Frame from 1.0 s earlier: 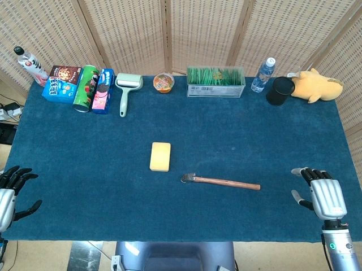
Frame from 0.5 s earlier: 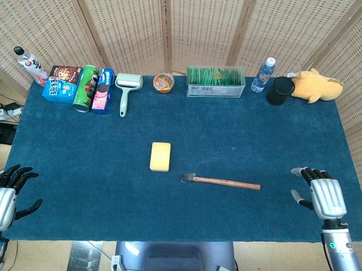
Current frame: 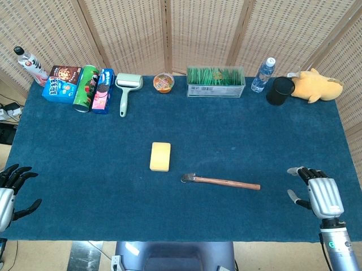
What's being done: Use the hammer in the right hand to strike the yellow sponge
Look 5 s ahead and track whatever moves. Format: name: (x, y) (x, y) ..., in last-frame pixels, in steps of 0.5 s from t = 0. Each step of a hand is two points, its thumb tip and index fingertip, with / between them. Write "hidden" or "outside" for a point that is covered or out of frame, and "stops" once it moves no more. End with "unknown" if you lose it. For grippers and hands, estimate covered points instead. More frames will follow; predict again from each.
wooden-handled claw hammer: (219, 182) (219, 182) (219, 182) (219, 182) (219, 184) (214, 177) (191, 172) (188, 169) (188, 166) (182, 161) (192, 161)
left hand: (41, 199)/(38, 174) (49, 195)/(48, 170) (52, 189)/(51, 165) (49, 185)/(49, 160) (41, 185)/(38, 160) (30, 186)/(27, 161) (27, 188)/(23, 163) (23, 190)/(17, 165) (23, 189)/(18, 165) (25, 190)/(20, 165) (25, 191)/(21, 165)
right hand: (288, 190)/(287, 171) (255, 189)/(252, 174) (231, 188)/(227, 174) (213, 186)/(209, 171) (208, 184)/(208, 178) (195, 177)/(201, 172) (175, 170)/(183, 164) (171, 169)/(178, 163) (172, 169)/(175, 162) (166, 161)/(175, 155) (175, 160)/(182, 155)

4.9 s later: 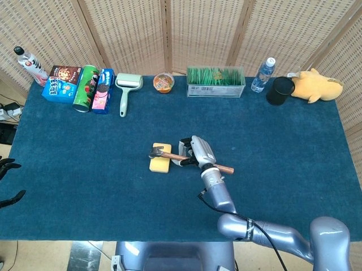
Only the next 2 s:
wooden-handled claw hammer: (190, 160) (199, 163) (200, 163) (222, 166) (230, 169)
left hand: (25, 191)/(22, 165) (24, 190)/(19, 165) (28, 191)/(24, 166) (35, 192)/(32, 168) (40, 193)/(38, 168)
right hand: (173, 160)/(181, 154) (183, 163)/(187, 158) (182, 164)/(189, 158) (203, 167)/(209, 160) (213, 169)/(214, 150)

